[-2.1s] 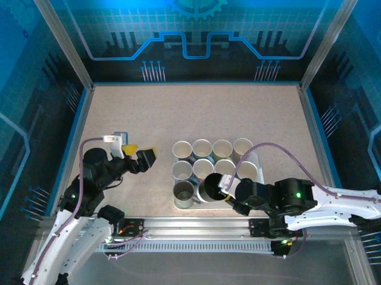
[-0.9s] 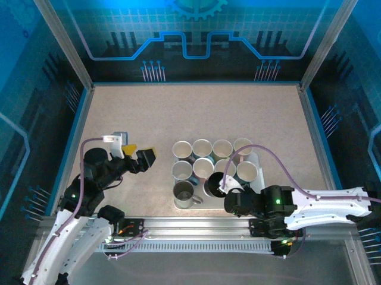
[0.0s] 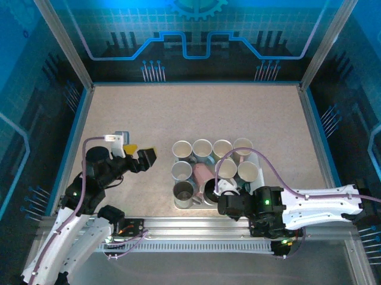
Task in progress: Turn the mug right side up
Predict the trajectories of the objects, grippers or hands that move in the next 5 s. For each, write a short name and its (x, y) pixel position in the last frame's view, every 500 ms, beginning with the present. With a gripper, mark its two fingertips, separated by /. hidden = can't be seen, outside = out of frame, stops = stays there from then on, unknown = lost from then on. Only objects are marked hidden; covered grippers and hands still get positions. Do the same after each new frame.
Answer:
black mug: (215, 192) (216, 193) (218, 193) (223, 192) (229, 191) stops
robot's right gripper: (227, 202)/(229, 200) (227, 203)/(229, 201) (228, 204)/(230, 202) (232, 204)/(235, 202) (239, 204)/(242, 203) (235, 203)/(244, 199) (221, 196)/(230, 189) (200, 187)/(209, 179) (199, 182)/(209, 174) stops

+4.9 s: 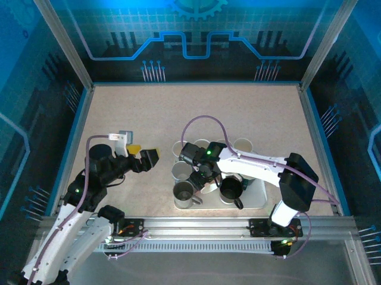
black mug: (230, 191) (230, 191) (231, 192) (232, 192) (232, 192) (232, 192) (234, 193) (234, 193) (238, 195) stops
robot's right gripper: (199, 184)/(211, 174) (201, 185)/(212, 175) (203, 188)/(215, 177) (202, 187)/(214, 178) (203, 187)/(213, 180) (202, 188)/(217, 182) (202, 186)/(217, 180) (202, 187)/(218, 181) (201, 191)/(221, 183) (203, 191)/(219, 184) (205, 187)/(222, 181)

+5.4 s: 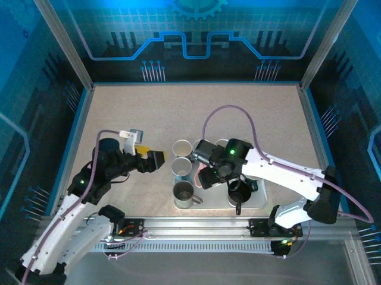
pink mug: (208, 173) (208, 163) (207, 164) (206, 164) (205, 166) (205, 167) (208, 153) (208, 163) (210, 170) stops
robot's left gripper: (150, 149)/(166, 153) (182, 164)/(188, 187) (188, 154)/(188, 174) (196, 163)/(194, 168) (194, 165)/(193, 168) (193, 169)/(193, 172) (198, 161)/(201, 163) (200, 169)/(203, 170) (203, 176)/(205, 177) stops
robot's right gripper: (208, 182)/(226, 175) (207, 172)/(224, 169) (203, 171)/(218, 172) (200, 169)/(215, 172) (200, 169)/(215, 172) (219, 148)/(237, 152) (232, 132)/(253, 137) (239, 132)/(260, 139) (237, 133)/(258, 140) stops

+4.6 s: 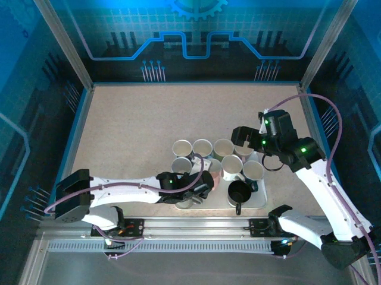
robot's left gripper: (204, 179)/(207, 181) (204, 177)/(207, 178) (206, 177)/(209, 178) (206, 178)/(209, 179) (206, 180)/(210, 181) (206, 180)/(211, 183) (207, 183)/(213, 186) (208, 187)/(212, 189) (207, 189)/(214, 193) (209, 180)/(219, 187) (169, 131)/(189, 137)
robot's right gripper: (235, 135)/(257, 141) (235, 135)/(256, 140) (234, 134)/(255, 139) (233, 134)/(254, 139) (233, 134)/(253, 139) (233, 134)/(253, 139) (232, 134)/(253, 139) (232, 134)/(253, 139) (233, 133)/(253, 139) (231, 133)/(252, 137) (257, 130)/(277, 139)

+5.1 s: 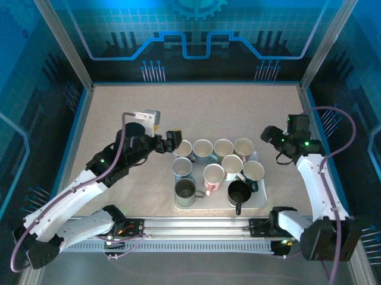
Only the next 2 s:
pink mug: (213, 178) (213, 178) (208, 178) (201, 180) (201, 180)
black mug: (239, 195) (239, 195) (235, 194) (228, 194) (228, 194)
white tray: (219, 180) (219, 180) (215, 180) (208, 181) (208, 181)
gray mug: (186, 192) (186, 192) (183, 195) (177, 199) (177, 199)
blue mug: (182, 170) (182, 170) (177, 173) (170, 177) (170, 177)
white mug: (232, 167) (232, 167) (226, 167) (218, 167) (218, 167)
dark green mug: (253, 175) (253, 175) (247, 173) (239, 172) (239, 172)
charcoal mug with cream interior: (183, 152) (183, 152) (177, 155) (168, 159) (168, 159)
light blue mug: (203, 151) (203, 151) (197, 153) (188, 156) (188, 156)
light green mug: (223, 151) (223, 151) (217, 151) (207, 152) (207, 152)
pale blush mug: (243, 150) (243, 150) (237, 150) (227, 148) (227, 148)
robot's left gripper: (158, 127)/(180, 131) (120, 129)/(143, 127) (109, 136)/(130, 130) (113, 140)/(133, 134) (121, 136)/(141, 134)
robot's right gripper: (266, 135)/(281, 145) (263, 161)/(263, 161) (257, 159)/(257, 159) (262, 139)/(270, 149) (253, 145)/(271, 145)

